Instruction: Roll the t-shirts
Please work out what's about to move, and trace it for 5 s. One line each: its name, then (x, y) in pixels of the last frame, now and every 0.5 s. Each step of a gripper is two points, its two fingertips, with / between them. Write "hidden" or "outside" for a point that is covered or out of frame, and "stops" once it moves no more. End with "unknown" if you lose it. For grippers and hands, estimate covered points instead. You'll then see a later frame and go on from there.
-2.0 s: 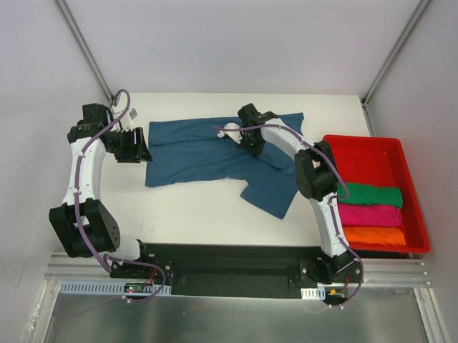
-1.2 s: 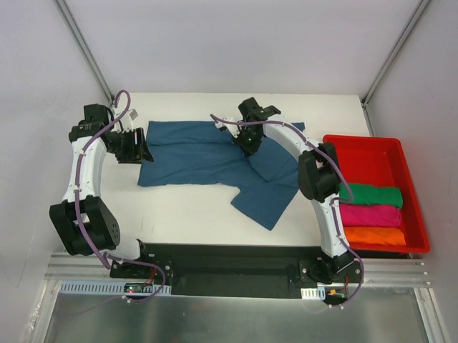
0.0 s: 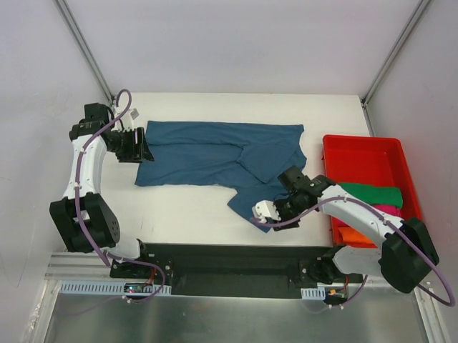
robot's left gripper: (142, 160)/(153, 159) (143, 166)/(154, 165) (142, 167)/(153, 165) (140, 169)/(151, 168) (132, 179)/(143, 176) (135, 183)/(143, 179) (134, 187)/(140, 184) (141, 184)/(141, 184) (143, 183)/(143, 183) (139, 165)/(140, 165) (138, 158)/(138, 158)
robot's right gripper: (279, 229)/(274, 218) (266, 234)/(262, 229) (267, 236)/(263, 230) (264, 229)/(264, 229) (253, 199)/(253, 199) (264, 212)/(264, 212) (264, 212)/(264, 212) (270, 212)/(270, 212) (282, 201)/(282, 201) (286, 158)/(286, 158) (295, 141)/(295, 141)

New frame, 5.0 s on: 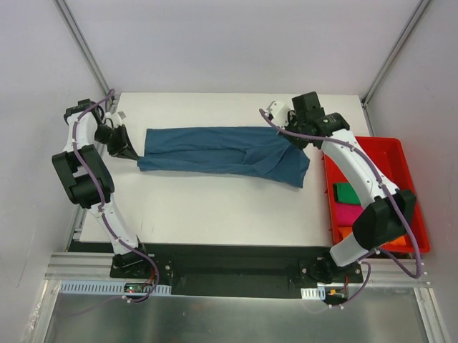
blue t-shirt: (230, 152) (229, 150) (230, 148) (228, 145) (224, 141) (224, 140) (224, 140) (224, 140) (224, 142) (226, 151) (228, 161)
robot's left gripper: (138, 158)/(138, 158) (140, 148)/(140, 148) (147, 145)/(148, 145) (145, 145)/(145, 145) (139, 141)/(140, 141) (134, 141)/(141, 139) (138, 149)/(146, 147) (145, 153)/(151, 151) (149, 155)/(149, 155) (142, 176)/(143, 176) (132, 177)/(139, 174)
robot's right gripper: (295, 141)/(295, 141) (293, 125)/(293, 125) (293, 119)/(293, 119) (290, 116)/(290, 116) (285, 115)/(285, 115) (285, 122)/(296, 112) (291, 152)/(303, 144) (294, 165)/(301, 161) (296, 167)/(296, 167) (305, 183)/(305, 183) (302, 160)/(310, 155)

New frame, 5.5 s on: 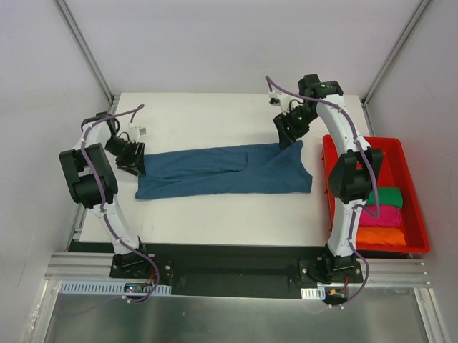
robot's left gripper: (138, 174)/(146, 174) (141, 178)/(147, 180) (139, 177)/(146, 180) (142, 173)/(142, 173) (144, 163)/(145, 163) (146, 161)/(146, 161) (146, 161)/(146, 162) (147, 161)/(147, 161) (149, 160)/(150, 160) (144, 157)/(144, 157) (140, 163)/(140, 163)
robot's right gripper: (281, 149)/(289, 143) (276, 148)/(284, 142) (272, 149)/(279, 143) (272, 150)/(279, 143) (270, 146)/(277, 139) (259, 155)/(264, 147) (263, 152)/(265, 149) (264, 151)/(264, 151) (258, 143)/(258, 143) (258, 138)/(258, 138) (261, 134)/(263, 131)

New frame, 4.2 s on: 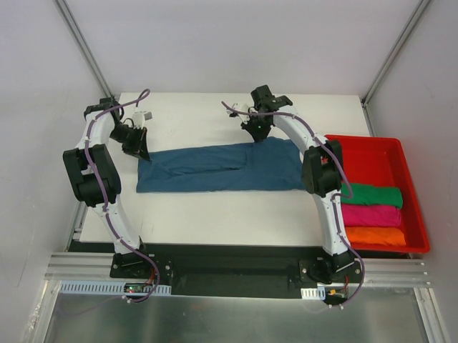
blue t-shirt: (228, 168) (227, 166) (225, 164) (224, 162) (222, 160) (221, 159) (219, 157) (218, 155) (216, 153) (215, 151) (213, 149)
robot's left gripper: (149, 160)/(149, 160) (143, 157)/(143, 157) (139, 165)/(140, 165) (140, 165)/(140, 165) (140, 167)/(140, 167) (140, 167)/(140, 167) (140, 162)/(140, 162) (130, 168)/(132, 168) (125, 163)/(129, 163) (144, 181)/(145, 181) (145, 189)/(146, 189)
robot's right gripper: (256, 141)/(256, 141) (260, 136)/(260, 136) (258, 135)/(260, 131) (245, 147)/(247, 144) (245, 147)/(245, 147) (243, 142)/(243, 142) (237, 134)/(237, 134) (230, 129)/(234, 124) (240, 133)/(247, 124) (271, 148)/(272, 148) (270, 138)/(270, 138)

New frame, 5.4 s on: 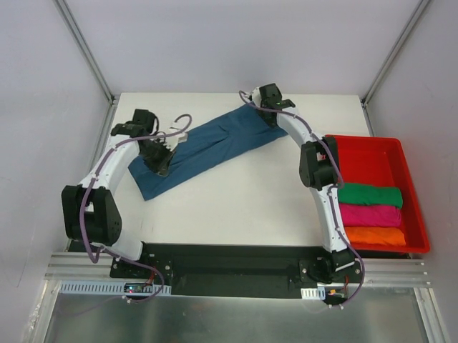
blue t-shirt: (212, 148) (213, 150) (214, 152) (216, 153) (217, 155) (218, 157) (219, 159) (221, 160) (222, 162) (223, 164) (224, 166)
robot's left gripper: (164, 173)/(166, 175) (165, 185)/(167, 188) (173, 205)/(173, 206) (232, 198)/(233, 201) (212, 189)/(216, 190) (221, 189)/(224, 189) (225, 187)/(228, 187) (227, 190)/(228, 190) (221, 188)/(221, 188) (211, 190)/(213, 191) (224, 199)/(224, 199)
robot's right gripper: (274, 123)/(279, 118) (275, 115)/(290, 108) (278, 122)/(293, 115) (276, 128)/(288, 120) (266, 127)/(273, 121) (267, 127)/(273, 121) (267, 127)/(274, 121) (267, 130)/(273, 124) (269, 130)/(274, 124) (270, 129)/(274, 123) (269, 126)/(273, 120)

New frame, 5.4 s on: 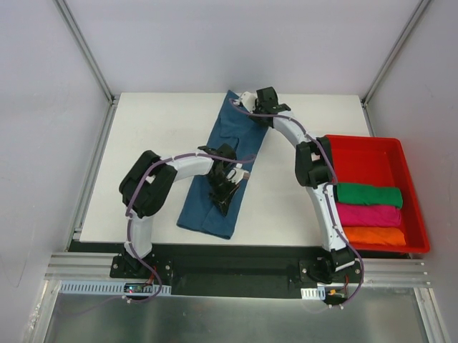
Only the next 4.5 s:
blue t-shirt: (225, 167) (227, 168) (229, 168) (230, 169) (232, 170) (233, 170) (233, 170) (234, 168) (234, 161) (232, 156)
robot's left gripper: (226, 215)/(226, 215) (245, 216)/(246, 216) (206, 174)/(212, 174) (199, 226)/(210, 221) (202, 234)/(208, 231) (205, 234)/(206, 234) (205, 233)/(206, 232) (209, 224)/(209, 224) (208, 212)/(208, 211) (203, 202)/(203, 202)
robot's right gripper: (263, 122)/(266, 116) (256, 116)/(263, 106) (270, 97)/(294, 89) (256, 213)/(270, 214) (252, 231)/(261, 233) (250, 239)/(255, 240) (252, 237)/(253, 237) (255, 231)/(255, 231) (256, 220)/(256, 220) (252, 207)/(252, 207)

